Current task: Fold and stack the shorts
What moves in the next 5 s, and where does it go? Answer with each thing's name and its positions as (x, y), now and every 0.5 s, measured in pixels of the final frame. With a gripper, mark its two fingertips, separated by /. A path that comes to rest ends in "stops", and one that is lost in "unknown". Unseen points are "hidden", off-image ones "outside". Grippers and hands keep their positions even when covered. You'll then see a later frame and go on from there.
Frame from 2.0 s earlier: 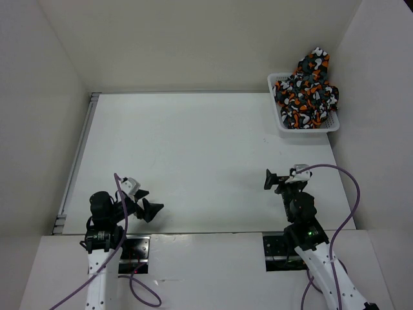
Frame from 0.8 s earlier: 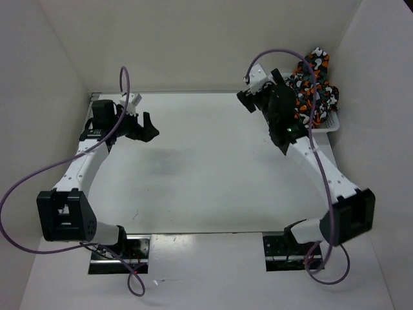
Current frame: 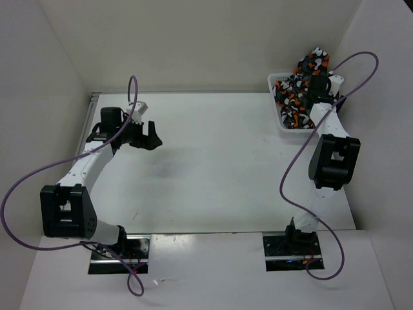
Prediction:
orange camouflage shorts: (306, 96) (306, 96) (306, 94) (300, 82) (286, 87) (272, 77) (239, 134) (237, 141) (234, 144) (224, 169) (228, 165)
robot's left gripper: (146, 138)/(162, 142) (147, 140)/(162, 144) (148, 146)/(163, 150) (144, 134)/(160, 141) (142, 134)/(159, 141) (136, 130)/(154, 138) (129, 135)/(148, 140) (137, 121)/(154, 123) (141, 133)/(157, 134) (139, 142)/(155, 143) (142, 173)/(158, 175)
robot's right gripper: (313, 107)/(332, 115) (312, 116)/(323, 120) (310, 112)/(310, 112) (307, 65)/(307, 65) (281, 54)/(281, 54) outside (228, 117)/(244, 114) (216, 106)/(234, 99) (203, 118)/(204, 117) (193, 160)/(200, 142) (202, 130)/(215, 121)

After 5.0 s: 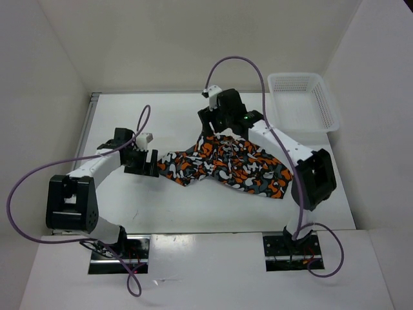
orange camouflage shorts: (228, 165) (228, 165) (227, 164) (220, 148) (183, 70) (187, 128) (193, 149) (192, 150) (195, 151) (201, 155) (203, 164)
robot's left gripper: (142, 173)/(158, 175) (142, 170)/(159, 173) (157, 171)/(160, 172) (154, 149)/(154, 149) (100, 83)/(100, 83) (126, 162)/(126, 162) (129, 197)/(129, 197) (119, 169)/(135, 171) (135, 182)/(148, 185) (140, 194)/(150, 198) (145, 162)/(160, 168)
robot's right gripper: (203, 130)/(216, 121) (199, 135)/(213, 131) (200, 136)/(213, 132) (206, 121)/(206, 121) (235, 33)/(235, 33) (241, 165)/(243, 163) (251, 176)/(251, 176) (240, 167)/(240, 167) (239, 182)/(239, 182) (249, 199)/(249, 199) (232, 169)/(232, 169)

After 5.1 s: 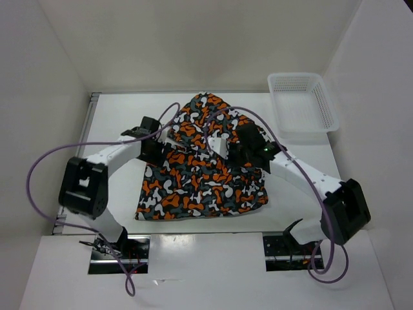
orange camouflage shorts: (204, 166) (198, 168) (192, 172) (192, 171) (191, 172) (189, 174) (188, 176) (188, 176) (188, 173) (191, 171) (193, 181)
robot's left gripper: (148, 161)/(162, 166) (145, 166)/(155, 170) (146, 142)/(161, 147) (159, 122)/(172, 125) (160, 130)/(164, 131) (150, 152)/(158, 153) (147, 109)/(164, 112) (152, 119)/(166, 121) (162, 121)/(162, 121) (149, 82)/(149, 82) (147, 152)/(147, 152)
robot's right gripper: (227, 158)/(227, 158) (230, 143)/(230, 142) (228, 134)/(234, 129) (236, 130)/(250, 123) (241, 143)/(254, 135) (246, 142)/(246, 142) (238, 144)/(238, 144) (239, 144)/(239, 144) (239, 144)/(239, 144) (238, 116)/(238, 116) (245, 150)/(245, 150)

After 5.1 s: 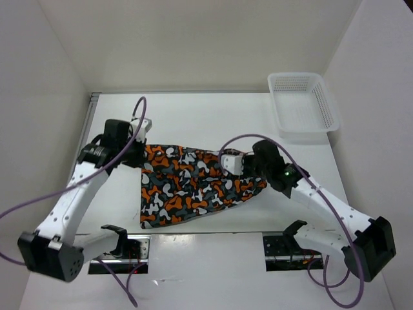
orange camouflage shorts: (193, 183) (193, 185) (193, 185) (193, 185) (194, 186) (194, 186) (192, 188) (192, 189) (192, 189) (190, 172) (188, 152)
robot's left gripper: (144, 160)/(144, 160) (133, 183)/(150, 190) (133, 183)/(152, 189) (139, 187)/(147, 189) (136, 186)/(146, 188) (133, 188)/(142, 189) (136, 199)/(144, 200) (140, 201)/(149, 205) (156, 181)/(164, 185) (154, 165)/(163, 167) (149, 130)/(161, 133)
robot's right gripper: (242, 161)/(242, 160) (237, 180)/(237, 158) (232, 193)/(229, 173) (240, 189)/(240, 180) (241, 186)/(241, 178) (243, 185)/(243, 176) (245, 186)/(244, 184) (254, 198)/(244, 178) (219, 176)/(219, 176) (221, 168)/(221, 168) (210, 133)/(212, 130)

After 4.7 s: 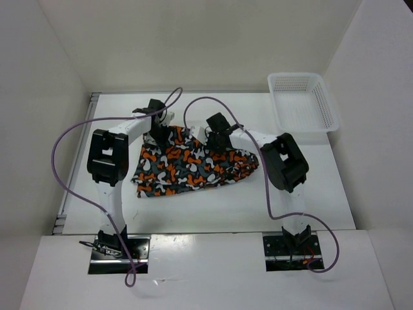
orange camouflage shorts: (189, 162) (187, 146) (187, 145) (187, 145) (187, 145) (185, 144) (185, 144) (190, 147) stops
robot's left gripper: (155, 148)/(164, 151) (144, 132)/(156, 134) (126, 167)/(139, 168) (130, 167)/(140, 169) (138, 168)/(138, 168) (135, 165)/(135, 165) (133, 158)/(133, 158) (134, 172)/(137, 173) (137, 167)/(146, 170) (140, 167)/(147, 170) (138, 171)/(145, 173)
robot's right gripper: (215, 151)/(215, 151) (211, 127)/(214, 121) (232, 152)/(234, 145) (236, 155)/(237, 147) (239, 161)/(241, 151) (242, 153)/(242, 153) (247, 127)/(247, 127) (253, 151)/(253, 151) (251, 157)/(251, 157) stops

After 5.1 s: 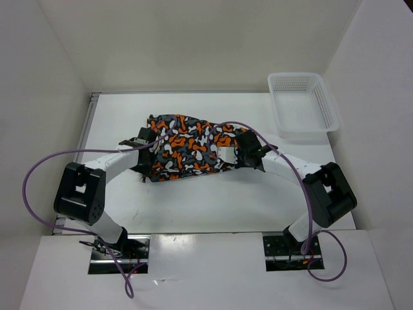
orange camouflage shorts: (192, 147) (191, 147) (191, 146) (190, 146) (192, 147) (192, 160) stops
robot's left gripper: (137, 171)/(144, 173) (138, 171)/(142, 172) (141, 172)/(141, 172) (139, 165)/(139, 165) (139, 162)/(139, 162) (138, 189)/(139, 190) (137, 180)/(146, 184) (147, 165)/(157, 168) (146, 175)/(155, 178) (145, 175)/(155, 178) (142, 165)/(153, 167)
robot's right gripper: (250, 158)/(250, 158) (250, 158)/(250, 158) (250, 158)/(250, 158) (250, 158)/(250, 158) (251, 158)/(251, 158) (251, 155)/(251, 155) (244, 145)/(249, 129) (239, 143)/(253, 137) (245, 154)/(259, 153) (247, 153)/(247, 153) (254, 137)/(254, 137)

